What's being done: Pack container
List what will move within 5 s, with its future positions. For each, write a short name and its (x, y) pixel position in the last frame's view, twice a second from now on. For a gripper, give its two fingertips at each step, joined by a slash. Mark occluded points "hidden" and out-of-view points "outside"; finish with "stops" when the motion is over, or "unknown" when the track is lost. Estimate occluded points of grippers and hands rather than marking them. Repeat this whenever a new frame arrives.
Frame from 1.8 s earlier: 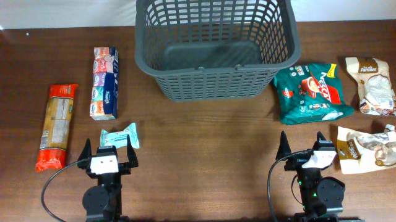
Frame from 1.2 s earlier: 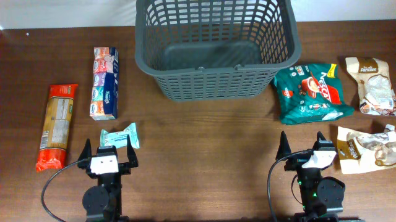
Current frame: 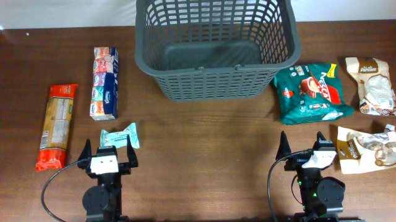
robot's right gripper: (284, 132)/(317, 133) (284, 132)/(317, 133) (301, 124)/(336, 129) (342, 91)/(392, 101) (335, 81)/(383, 79) (372, 69)/outside (366, 56)/outside (337, 61)/(377, 64) (321, 70)/(351, 72) (310, 83)/(336, 83) (317, 82)/(345, 81)

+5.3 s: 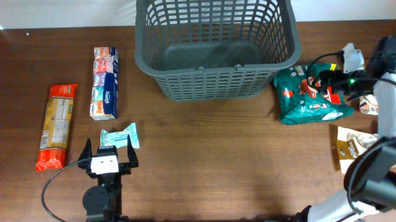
green Nescafe coffee bag: (311, 94) (311, 94) (311, 94) (311, 94) (311, 95) (311, 95) (310, 93) (310, 91) (318, 87) (340, 63) (354, 21)
robot's right gripper: (313, 85)/(340, 85) (303, 89)/(330, 88) (298, 96)/(323, 96) (296, 100)/(321, 99) (295, 100)/(320, 99) (295, 100)/(320, 99) (297, 100)/(318, 99) (307, 96)/(309, 96) (309, 92)/(311, 92) (347, 65)/(349, 65) (358, 21)/(360, 22)

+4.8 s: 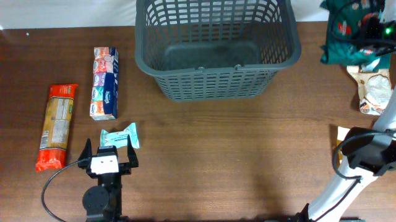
green Nescafe coffee bag: (355, 32) (344, 9) (313, 12) (281, 15) (256, 21) (246, 34) (243, 41) (242, 44) (238, 51) (236, 54) (236, 54)
robot's right gripper: (356, 37)/(358, 38) (344, 1)/(347, 1) outside (257, 2)/(259, 1) (254, 20)/(256, 20) (247, 38)/(249, 38) (241, 43)/(247, 42) (243, 45)/(246, 45) (234, 49)/(252, 47) (231, 44)/(256, 40) outside

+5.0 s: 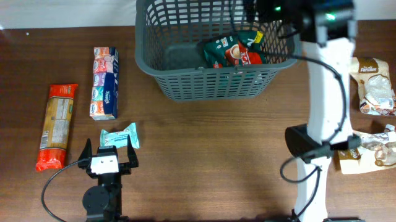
robot's right gripper: outside outside outside (383, 69)/outside (378, 81)/outside (371, 79)/outside (356, 87)/(388, 96) (353, 91)/(385, 96) (367, 90)/outside (360, 94)/(391, 98) (357, 92)/(387, 95)

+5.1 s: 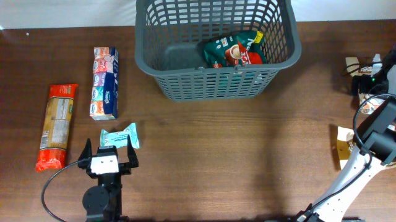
beige and brown pouch: (373, 86) (372, 82) (372, 77) (371, 74) hidden hidden (240, 12) (235, 28) (234, 40) (236, 45) (236, 45)
robot's right gripper: (354, 94)/(384, 97) (361, 95)/(378, 97) (371, 93)/(372, 94) (369, 71)/(369, 71) (385, 8)/(386, 8) outside (235, 13)/(235, 13) (239, 43)/(239, 43) (244, 48)/(246, 47) (233, 48)/(261, 40) outside

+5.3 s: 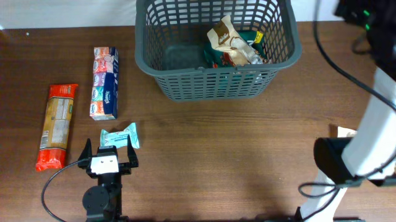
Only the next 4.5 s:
beige and brown pouch: (368, 150) (368, 150) (368, 150) (369, 150) (370, 151) (370, 150) (369, 146) (370, 145) (369, 145) (368, 137)
robot's right gripper: (361, 0)/outside outside outside (383, 120)/outside (359, 135)/(375, 161) (362, 136)/(380, 162) (367, 140)/(374, 150) (363, 141)/(368, 148) (352, 130)/(372, 154) (342, 120)/(368, 139)

